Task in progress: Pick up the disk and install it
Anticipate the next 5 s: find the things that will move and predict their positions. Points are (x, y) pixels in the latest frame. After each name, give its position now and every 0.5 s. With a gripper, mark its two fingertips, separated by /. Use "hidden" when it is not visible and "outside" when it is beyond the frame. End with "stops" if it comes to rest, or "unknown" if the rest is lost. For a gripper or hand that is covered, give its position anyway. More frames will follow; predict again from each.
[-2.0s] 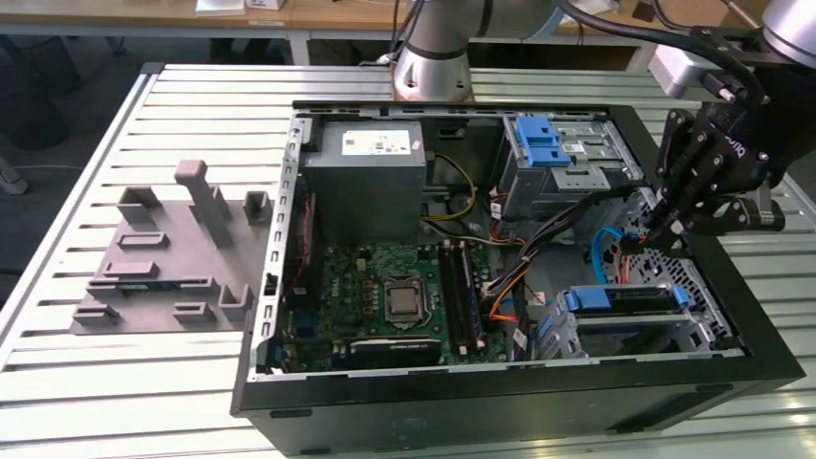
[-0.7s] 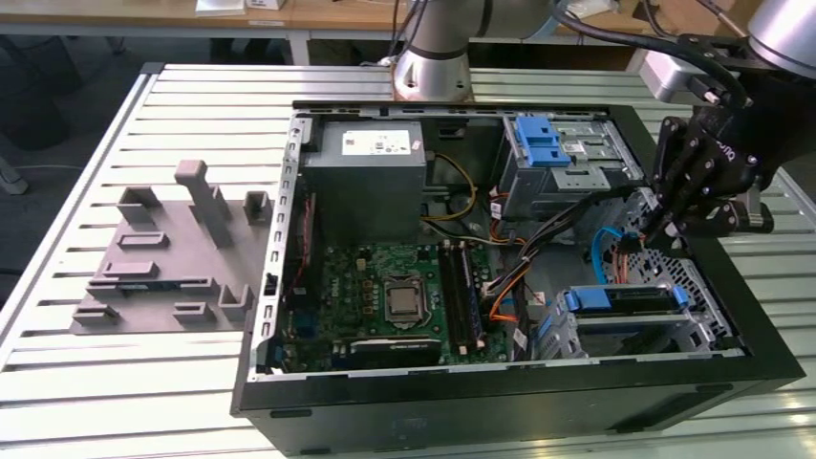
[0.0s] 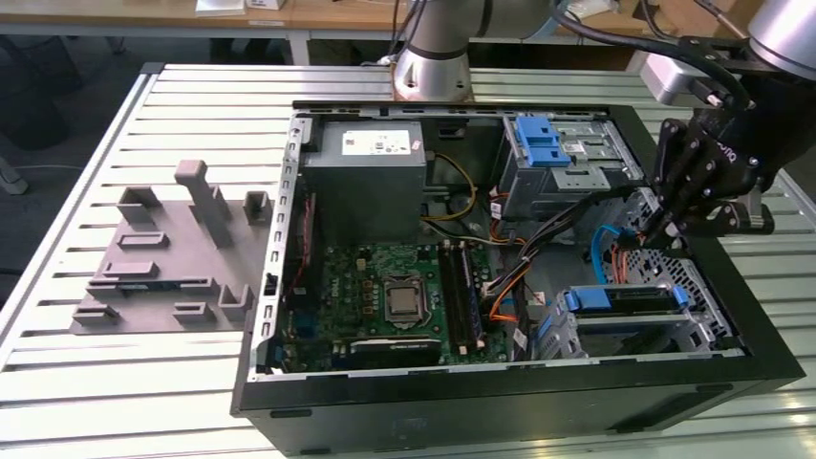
gripper: (655, 235)/(658, 241) (656, 242)/(659, 247) (659, 249)/(662, 255) (658, 256)/(661, 262) (656, 260)/(659, 266) (656, 269)/(659, 275) (656, 274)/(659, 280) (653, 276)/(656, 282) stops

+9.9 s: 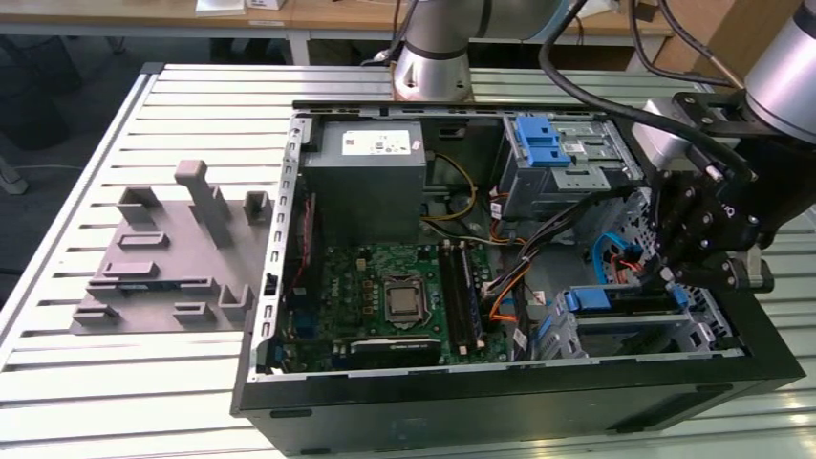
gripper: (653, 280)/(653, 280) (644, 280)/(644, 281) (640, 279)/(640, 280) (643, 273)/(643, 274) (649, 265)/(649, 266) (647, 261)/(647, 261) (643, 253)/(644, 253) (640, 246)/(640, 246) (638, 242)/(638, 243) (634, 240)/(641, 253) (631, 242)/(638, 255)

